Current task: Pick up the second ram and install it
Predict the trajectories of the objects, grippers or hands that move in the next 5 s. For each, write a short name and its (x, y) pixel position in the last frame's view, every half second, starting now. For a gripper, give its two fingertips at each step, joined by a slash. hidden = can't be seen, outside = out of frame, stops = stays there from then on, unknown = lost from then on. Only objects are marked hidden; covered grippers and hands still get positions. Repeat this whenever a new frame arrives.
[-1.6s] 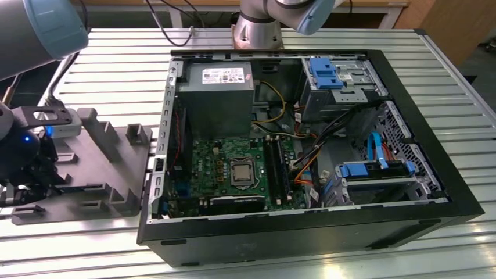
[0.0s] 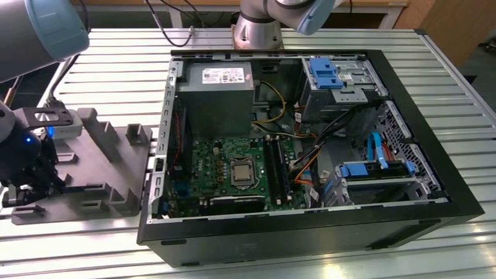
RAM stick: (64, 190) (64, 190) (64, 190) (64, 190) (63, 190) (62, 189) (61, 188) (59, 187) (58, 186) stops
gripper: (62, 188)/(59, 197) (61, 190)/(60, 195) (60, 192)/(60, 193) (60, 192)/(60, 193) (61, 192)/(60, 193) (60, 192)/(60, 193) (59, 191)/(58, 191) (57, 189)/(57, 190) (55, 188)/(55, 189) stops

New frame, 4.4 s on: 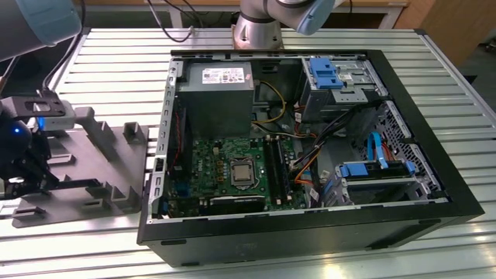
RAM stick: (57, 185) (55, 184) (54, 183) (53, 182) (52, 181) (51, 180) (49, 179) (48, 178) (46, 176) stops
gripper: (54, 187)/(53, 188) (52, 186)/(52, 187) (51, 185)/(51, 186) (50, 184)/(49, 185) (48, 183)/(48, 184) (47, 182)/(46, 183) (45, 181)/(45, 182) (43, 180)/(43, 181) (41, 178)/(40, 179) (39, 177)/(38, 178) (37, 175)/(37, 176)

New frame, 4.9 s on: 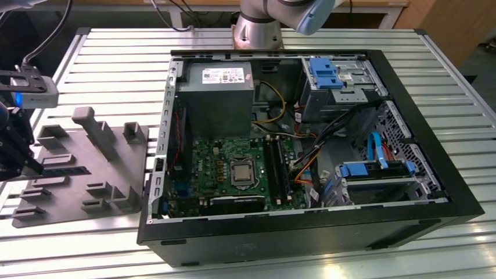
RAM stick: (43, 174) (42, 172) (41, 171) (39, 169) (38, 168) (36, 167) (35, 165) (33, 164) (32, 163) stops
gripper: (37, 176)/(37, 177) (36, 174)/(35, 175) (34, 173)/(33, 174) (32, 172)/(32, 173) (31, 171)/(31, 172) (29, 170)/(29, 171) (28, 169)/(27, 170) (26, 167)/(25, 168) (24, 166)/(23, 167) (22, 165)/(22, 166) (20, 163)/(20, 164)

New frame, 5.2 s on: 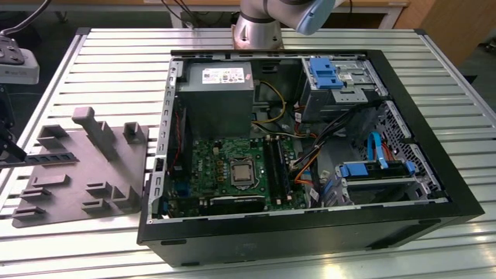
RAM stick: (29, 160) (27, 159) (25, 157) (23, 156) (21, 154) (20, 153) (18, 151) (17, 150) (15, 148) (14, 147) (12, 146)
gripper: (19, 163)/(19, 164) (17, 161)/(17, 162) (16, 160)/(15, 161) (14, 159)/(13, 160) (12, 157)/(11, 158) (10, 156)/(9, 157) (8, 154)/(7, 155) (6, 153)/(5, 154) (4, 151)/(3, 153) (2, 150)/(2, 151) (0, 149)/outside

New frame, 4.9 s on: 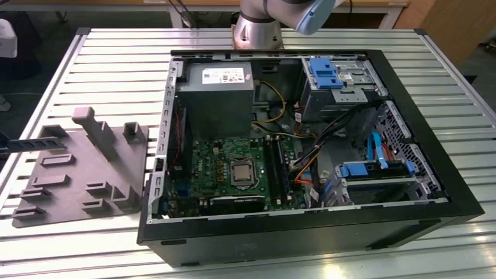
RAM stick: (12, 146) (10, 144) (8, 142) (7, 140) (5, 139) (4, 138) (3, 136) (1, 134) (1, 132) stops
gripper: (1, 149)/(0, 150) outside outside outside outside outside outside outside outside outside outside

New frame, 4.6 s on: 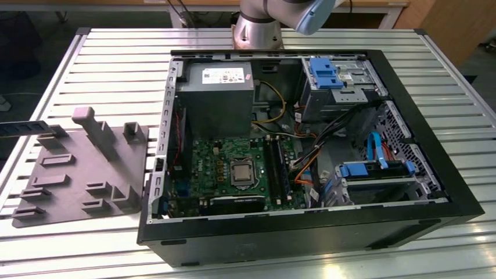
RAM stick: (0, 129) (0, 128) (0, 126) (0, 125) (0, 123) stops

